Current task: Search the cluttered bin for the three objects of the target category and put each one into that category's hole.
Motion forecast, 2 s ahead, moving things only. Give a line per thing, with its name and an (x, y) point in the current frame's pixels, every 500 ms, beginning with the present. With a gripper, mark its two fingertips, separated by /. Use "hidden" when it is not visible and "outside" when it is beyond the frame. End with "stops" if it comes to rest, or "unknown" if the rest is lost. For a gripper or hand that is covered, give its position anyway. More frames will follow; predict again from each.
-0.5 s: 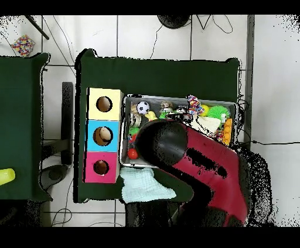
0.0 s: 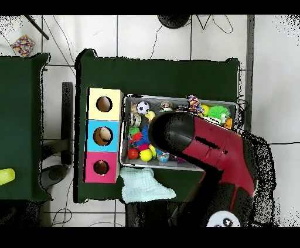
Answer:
gripper: (194, 125)/(194, 125) (180, 121)/(180, 121) (173, 116)/(173, 116) (169, 125)/(169, 125) (165, 124)/(168, 133)

